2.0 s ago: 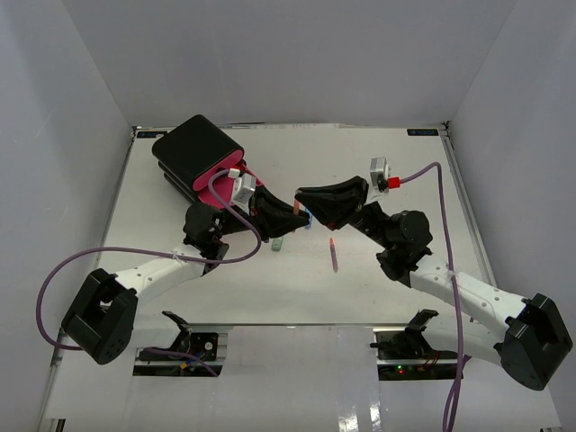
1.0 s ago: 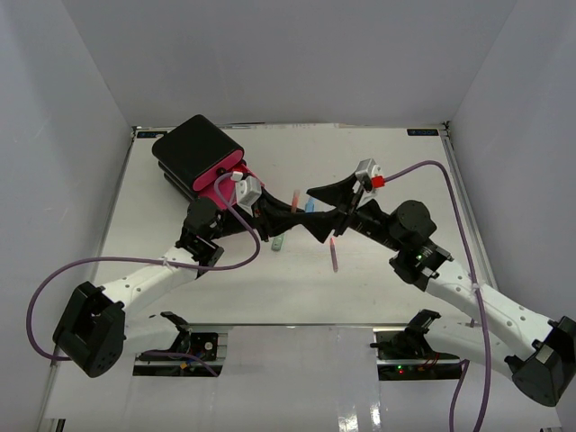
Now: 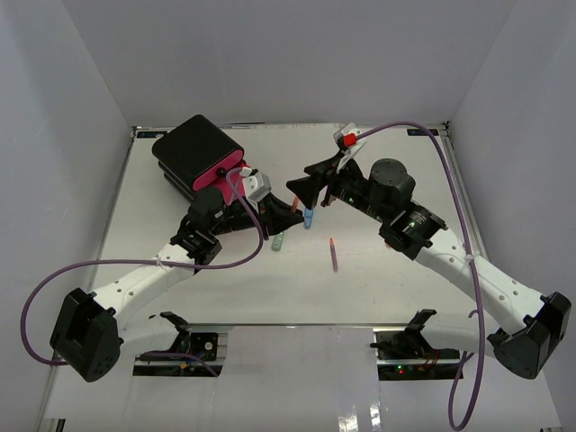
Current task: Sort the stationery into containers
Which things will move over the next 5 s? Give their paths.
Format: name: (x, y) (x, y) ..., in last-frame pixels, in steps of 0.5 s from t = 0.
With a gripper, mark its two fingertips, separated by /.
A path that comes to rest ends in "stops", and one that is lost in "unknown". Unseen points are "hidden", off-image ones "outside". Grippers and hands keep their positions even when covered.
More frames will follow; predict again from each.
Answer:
orange-tipped pen: (293, 208) (293, 208) (292, 209) (290, 212) (289, 215) (287, 215) (285, 217) (284, 218) (282, 218) (280, 217) (278, 221)
robot's left gripper: (303, 214)/(304, 217) (303, 212)/(304, 216) (303, 213)/(304, 216) (301, 217)/(302, 220) (297, 217)/(299, 220) (296, 214)/(298, 217) (294, 217)/(295, 220) (294, 218)/(295, 221) (290, 218)/(292, 220) (288, 216)/(289, 219) (287, 220)/(288, 223)
robot's right gripper: (287, 182)/(303, 169) (283, 186)/(291, 179) (284, 186)/(286, 183) (281, 191)/(283, 189) (281, 194)/(284, 192) (278, 191)/(281, 189) (277, 197)/(280, 195) (277, 199)/(279, 197) (274, 199)/(277, 197) stops

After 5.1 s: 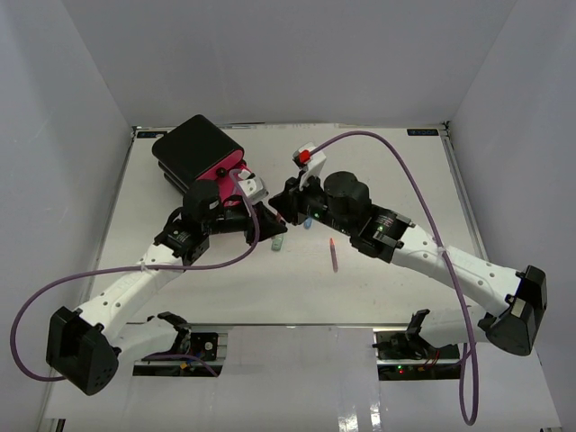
orange-tipped pen: (277, 221) (272, 212) (270, 204) hidden hidden (221, 193) hidden (224, 192) stops
clear pen cap: hidden hidden (273, 188) hidden hidden hidden hidden (236, 182) stops
robot's left gripper: (285, 221)/(287, 224) (283, 217)/(284, 220) (279, 208)/(281, 210) (263, 186)/(266, 187) (236, 180)/(240, 183) (229, 171)/(248, 181) (230, 179)/(257, 187) (229, 196)/(255, 204) (234, 200)/(259, 207) (257, 203)/(275, 208) (294, 208)/(309, 217)
robot's right gripper: (270, 204)/(273, 201) (270, 212)/(284, 203) (288, 225)/(309, 212) (308, 238)/(335, 221) (322, 248)/(348, 231) (323, 251)/(350, 235) (328, 264)/(351, 255) (330, 272)/(345, 268) (334, 266)/(338, 265) (329, 248)/(331, 248) (311, 224)/(313, 223)

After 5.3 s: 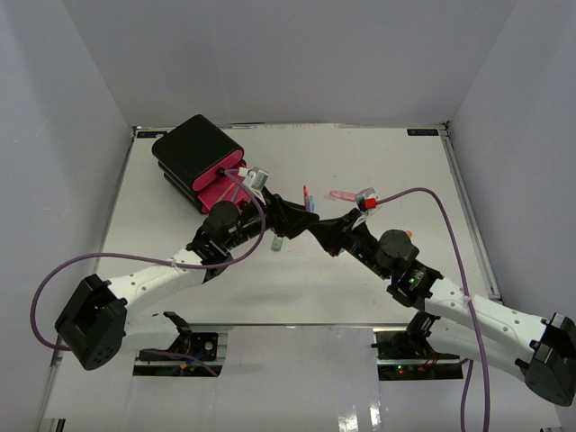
pink-tipped purple pen: (307, 205) (309, 208) (304, 203) (268, 175) (265, 184) (262, 194) (261, 198) stops
robot's left gripper: (306, 207)/(319, 215) (318, 209)/(320, 211) (319, 211)/(321, 213) (270, 175)/(272, 176) (264, 199)/(267, 201) stops
robot's right gripper: (308, 223)/(310, 222) (309, 226)/(310, 225) (307, 230)/(321, 222) (332, 214)/(355, 210) (321, 198)/(336, 192) (322, 201)/(333, 194) (322, 205)/(331, 199) (321, 193)/(329, 187) (321, 196)/(329, 190) (323, 196)/(330, 190) (326, 202)/(332, 198)

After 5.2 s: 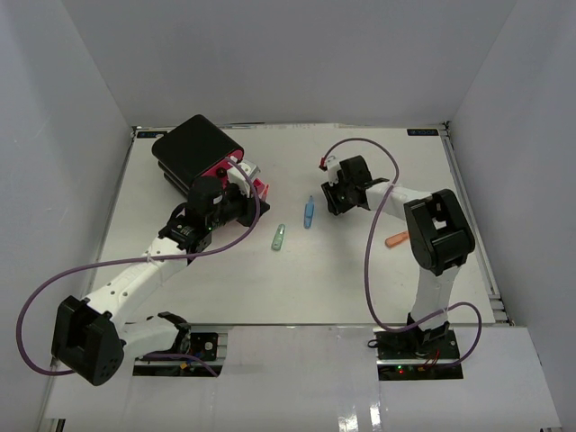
clear pinkish pen cap: hidden (353, 225) hidden hidden (364, 273) (360, 284) (355, 281) (354, 276) (352, 271) (349, 267) hidden
robot's right gripper: (329, 209)/(336, 205) (341, 197)/(353, 196) (351, 240)/(363, 246) (357, 248)/(367, 255) (366, 256)/(379, 265) (360, 279)/(371, 291) (351, 275)/(360, 285) (356, 280)/(361, 285) (349, 265)/(354, 267) (347, 263)/(353, 265) (340, 242)/(343, 242)

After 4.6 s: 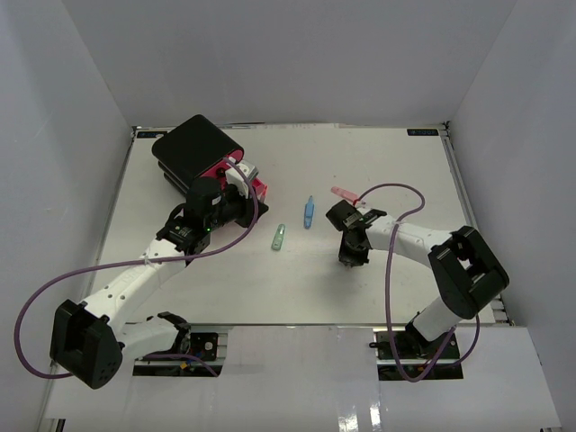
pink-tipped purple pen: (263, 202) (266, 203) (282, 201) (281, 203) stops
clear pinkish pen cap: (349, 266) hidden (309, 166) (298, 172) (288, 179) (282, 184) (279, 188) (280, 189) (282, 189) (282, 189) hidden
robot's left gripper: (265, 205)/(268, 206) (272, 205)/(274, 207) (292, 201)/(293, 204) (289, 209)/(290, 212) stops
robot's right gripper: (348, 263)/(352, 264) (334, 228)/(337, 229) (306, 169)/(308, 167) (288, 170)/(290, 167) (280, 181)/(282, 179) (280, 185)/(281, 182) (276, 190)/(277, 187) (278, 189)/(279, 187) (279, 209)/(289, 190) (283, 191)/(303, 164) (264, 182)/(283, 163)

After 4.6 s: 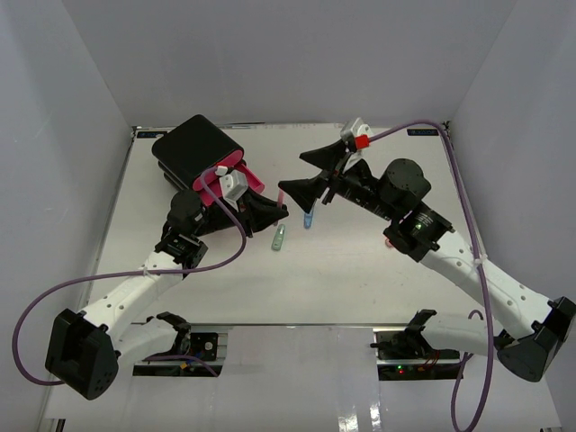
pink-tipped purple pen: (279, 204) (278, 205) (278, 205) (278, 206) (278, 207) (279, 209) (279, 212) (280, 215) (280, 221) (279, 229) hidden
robot's left gripper: (287, 208)/(288, 211) (286, 207)/(287, 209) (286, 206)/(287, 209) (286, 207)/(287, 209) (286, 208)/(287, 211) (286, 207)/(288, 210) (286, 211)/(287, 214) (286, 214)/(287, 216) (288, 221)/(289, 224) (287, 223)/(288, 225) (274, 207)/(276, 209)
robot's right gripper: (279, 181)/(299, 155) (264, 183)/(281, 166) (265, 182)/(271, 175) (265, 182)/(268, 180) (268, 186)/(270, 184) (268, 187)/(271, 186) (269, 195)/(271, 193) (270, 198)/(273, 196) (273, 200)/(276, 199) (270, 197)/(281, 190) (302, 169)/(335, 155)

